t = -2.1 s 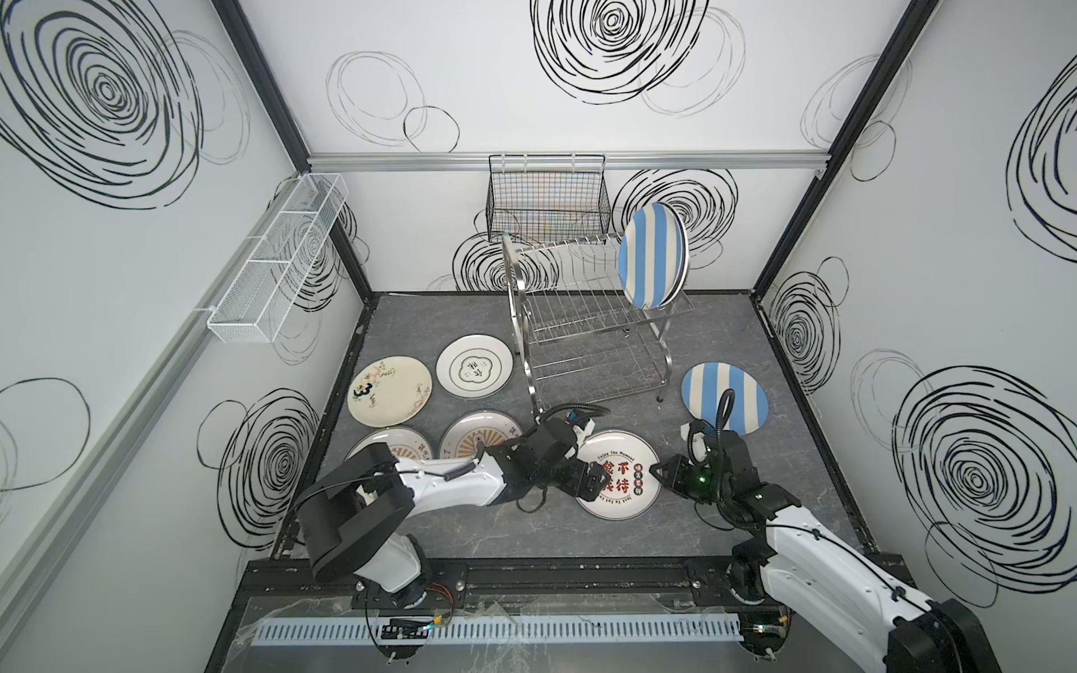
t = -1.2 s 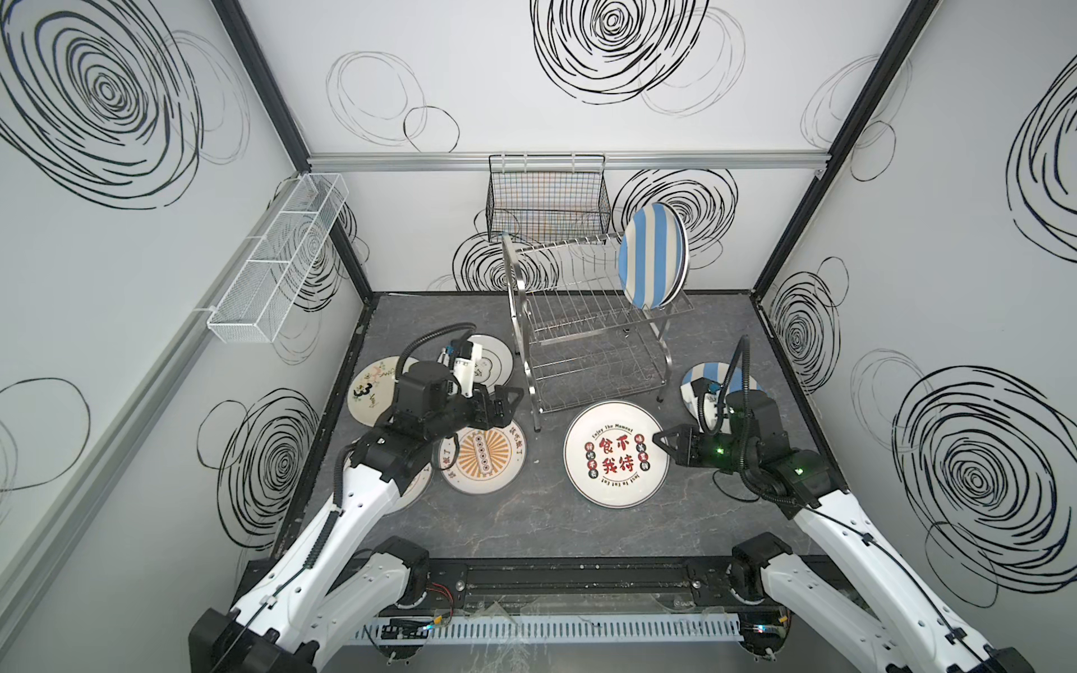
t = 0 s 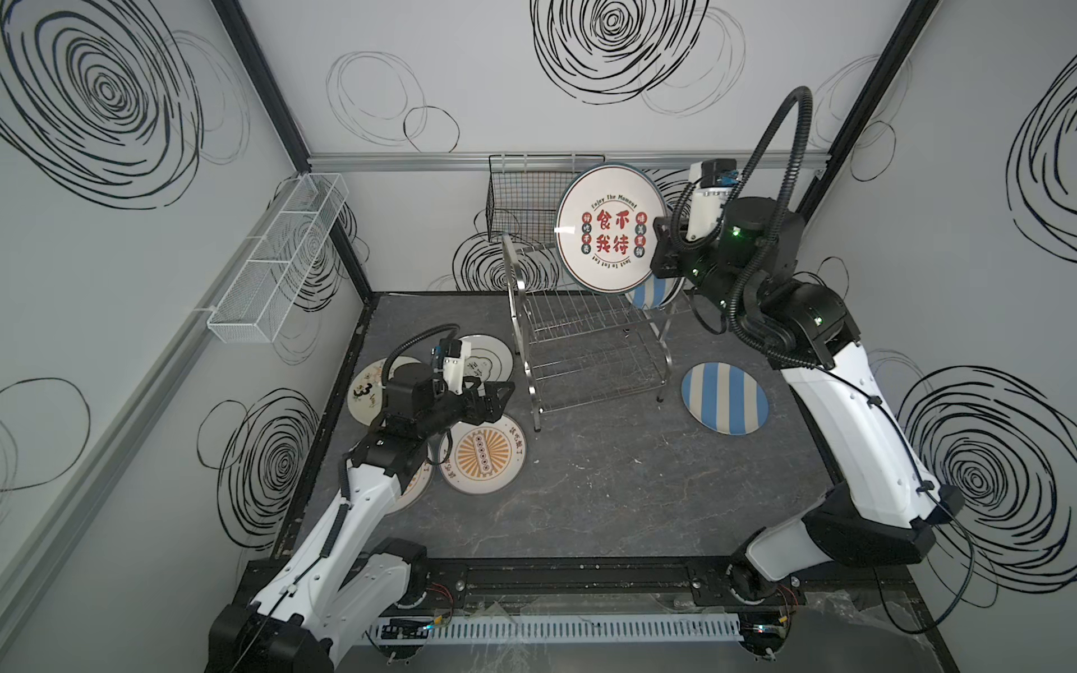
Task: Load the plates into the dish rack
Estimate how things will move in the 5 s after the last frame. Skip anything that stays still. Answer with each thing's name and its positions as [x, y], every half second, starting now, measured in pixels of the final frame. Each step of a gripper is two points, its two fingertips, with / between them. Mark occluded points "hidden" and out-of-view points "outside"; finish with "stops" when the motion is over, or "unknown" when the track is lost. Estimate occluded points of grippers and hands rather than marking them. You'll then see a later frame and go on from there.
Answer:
white plate with red characters: [612, 229] [626, 238] [633, 238] [630, 237] [632, 242] [633, 247] [634, 252] stops
robot's right gripper: [659, 221]/[664, 221] [660, 238]/[665, 238] [665, 235]/[670, 235] [661, 234]/[666, 234] [662, 236]/[667, 236] [658, 245]/[662, 245] [651, 248]/[669, 249] [642, 240]/[680, 240] [653, 242]/[700, 239] [647, 372]/[689, 367] [667, 419]/[707, 426]

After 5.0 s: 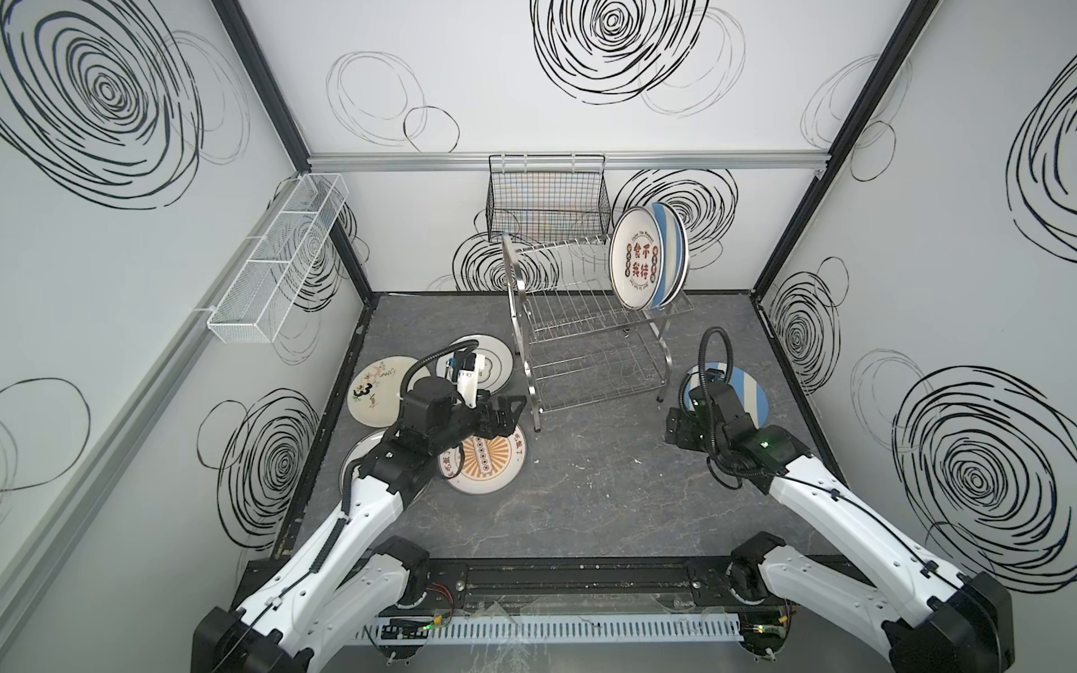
blue and white striped plate: [725, 399] [725, 399] [724, 399] [722, 399] [720, 400] [710, 419] [684, 446] [647, 466] [630, 470] stops
robot's left gripper: [493, 393]/[526, 400] [508, 427]/[541, 433] [510, 426]/[542, 431] [511, 427]/[544, 432] [511, 427]/[544, 433] [513, 425]/[545, 432] [513, 425]/[545, 432] [513, 424]/[544, 431] [520, 438]/[551, 447] [545, 464]/[577, 478] [564, 466]/[597, 480]
robot's right gripper: [668, 419]/[708, 427] [677, 422]/[716, 431] [678, 411]/[715, 422] [677, 405]/[713, 417] [673, 409]/[708, 422] [657, 423]/[692, 433] [625, 446]/[658, 452] [575, 470]/[603, 473] [582, 459]/[614, 462] [657, 445]/[692, 461] [652, 458]/[684, 473]

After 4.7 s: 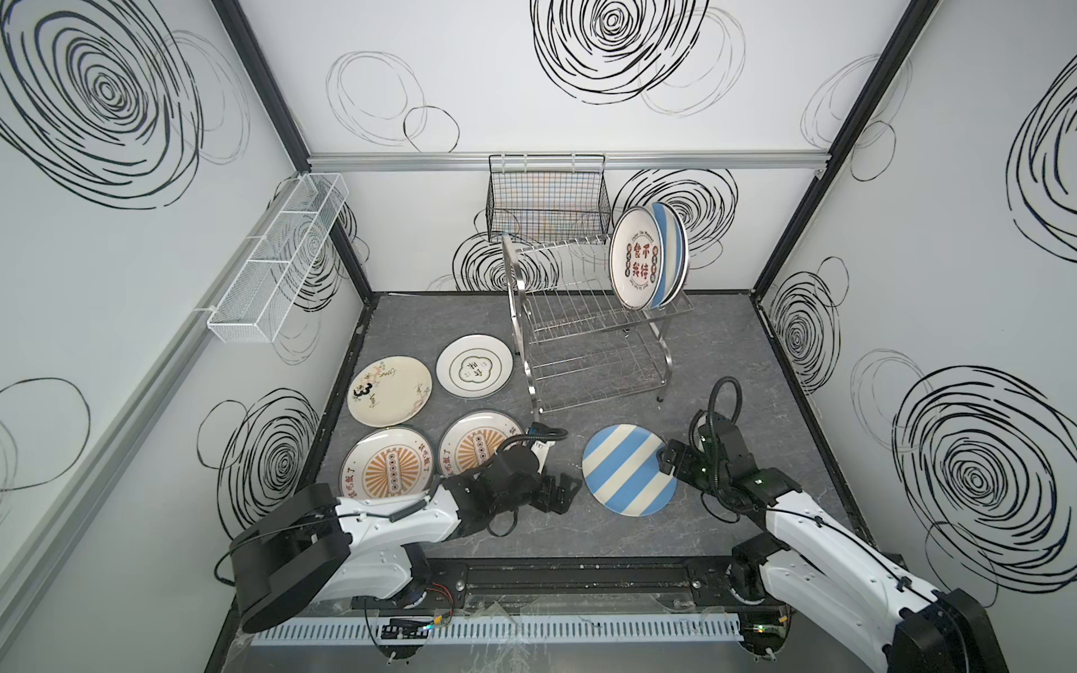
blue and white striped plate: [629, 469] [629, 469] [629, 469] [626, 473] [631, 469] [635, 467] [640, 458] [640, 417] [647, 326] [643, 256] [629, 240]
robot's left gripper: [550, 467]/[583, 482] [570, 464]/[603, 478] [583, 463]/[615, 477] [583, 461]/[615, 474] [589, 466]/[620, 481] [594, 464]/[624, 481] [582, 447]/[614, 467] [510, 413]/[540, 417] [507, 384]/[538, 392] [498, 388]/[529, 396] [491, 393]/[523, 400]
robot's right gripper: [658, 454]/[692, 471] [651, 456]/[682, 472] [646, 456]/[673, 470] [653, 465]/[666, 476] [652, 461]/[657, 467] [660, 459]/[663, 462] [666, 448]/[668, 450] [669, 407]/[670, 407] [683, 336]/[685, 335] [666, 246]/[670, 245] [651, 231]/[655, 231]

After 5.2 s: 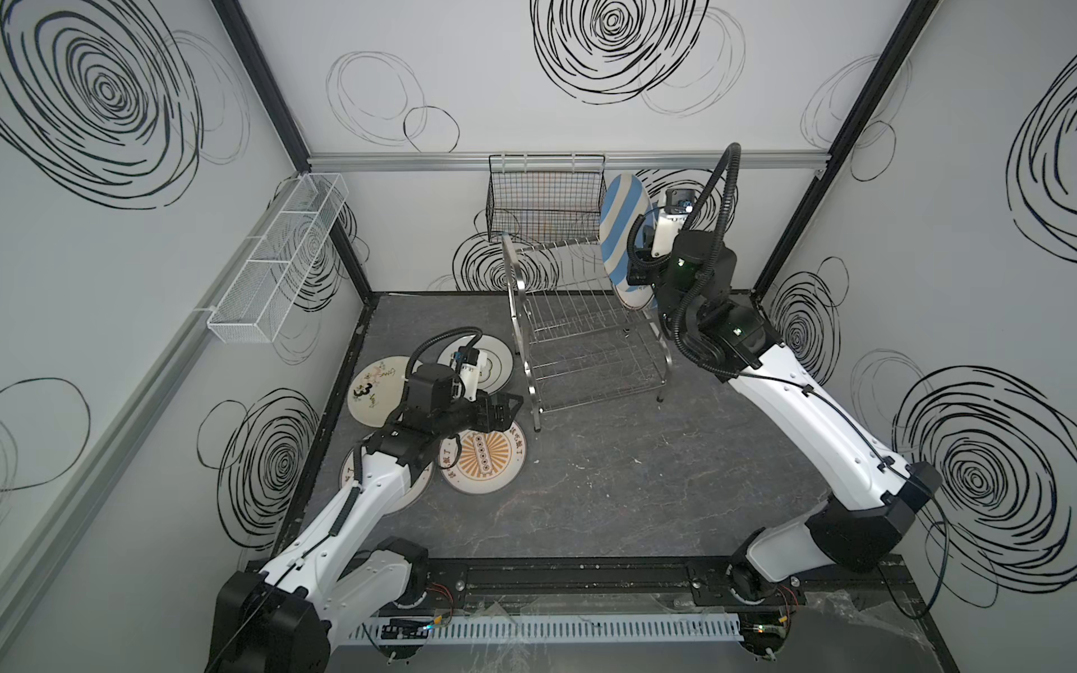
blue and white striped plate: [628, 237] [621, 241] [620, 246] [620, 252] [623, 261] stops
robot's left gripper: [489, 393]/[522, 400] [488, 393]/[521, 399] [490, 394]/[522, 400] [491, 394]/[522, 401] [491, 396]/[522, 402] [487, 394]/[519, 399] [478, 392]/[512, 396] [464, 404]/[502, 402] [449, 417]/[488, 408] stops
robot's right gripper: [648, 228]/[652, 228] [642, 233]/[646, 233] [639, 245]/[643, 245] [629, 247]/[640, 247] [615, 244]/[646, 241] [627, 236]/[670, 233] [628, 265]/[666, 252] [591, 408]/[619, 385] [598, 471]/[622, 455] [597, 482]/[621, 467] [599, 484]/[622, 471]

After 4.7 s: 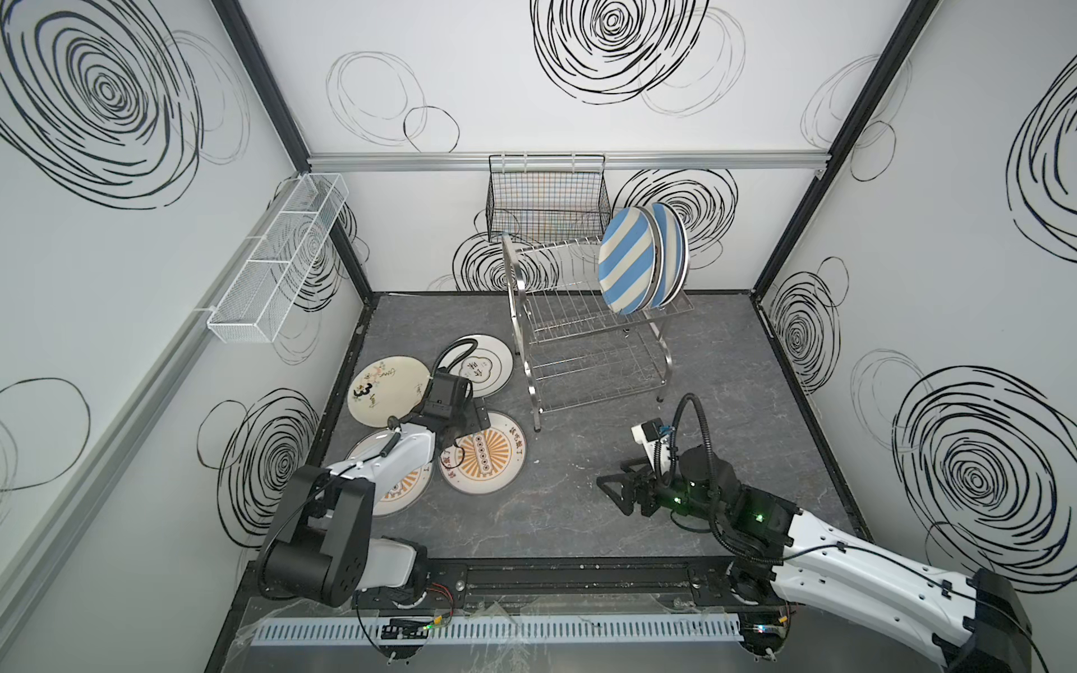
orange sunburst plate: [483, 451] [484, 452] [489, 457] [515, 474] [534, 486] [539, 490] [545, 491] [552, 491] [571, 482] [583, 430] [600, 318]
robot's left gripper: [446, 420]/[482, 409] [450, 417]/[486, 406] [457, 424]/[492, 412] [480, 441]/[515, 433] [502, 454]/[537, 450] [489, 465]/[524, 459] [505, 484]/[540, 482] [508, 485]/[543, 486] [491, 433]/[527, 430] [453, 390]/[490, 387] [449, 393]/[484, 390]
robot's right gripper: [597, 482]/[620, 468] [603, 483]/[624, 469] [602, 487]/[624, 478] [595, 490]/[617, 487] [583, 495]/[604, 495] [571, 494]/[589, 493] [567, 492]/[581, 491] [580, 487]/[585, 487] [601, 476]/[604, 476] [620, 426]/[623, 425] [641, 313]/[645, 313]

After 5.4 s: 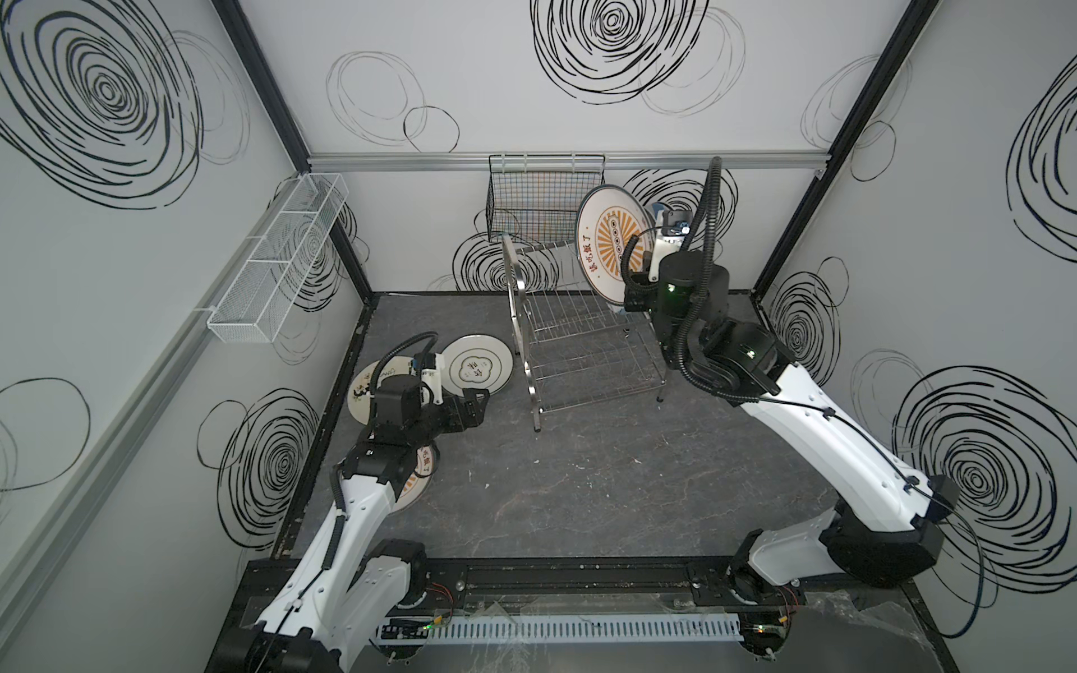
robot's left gripper: [454, 396]/[488, 393] [454, 395]/[488, 392] [453, 395]/[486, 391] [451, 395]/[484, 391] [450, 395]/[483, 390] [449, 396]/[482, 391] [447, 395]/[480, 390] [444, 395]/[477, 389] [439, 404]/[474, 396] [438, 428]/[477, 417] [421, 442]/[459, 426]
robot's right gripper: [647, 254]/[652, 254] [648, 240]/[653, 240] [636, 243]/[641, 243] [633, 247]/[638, 247] [630, 250]/[634, 251] [623, 258]/[631, 258] [616, 257]/[637, 258] [622, 246]/[657, 246] [583, 342]/[617, 322] [573, 461]/[599, 432] [584, 469]/[606, 444]

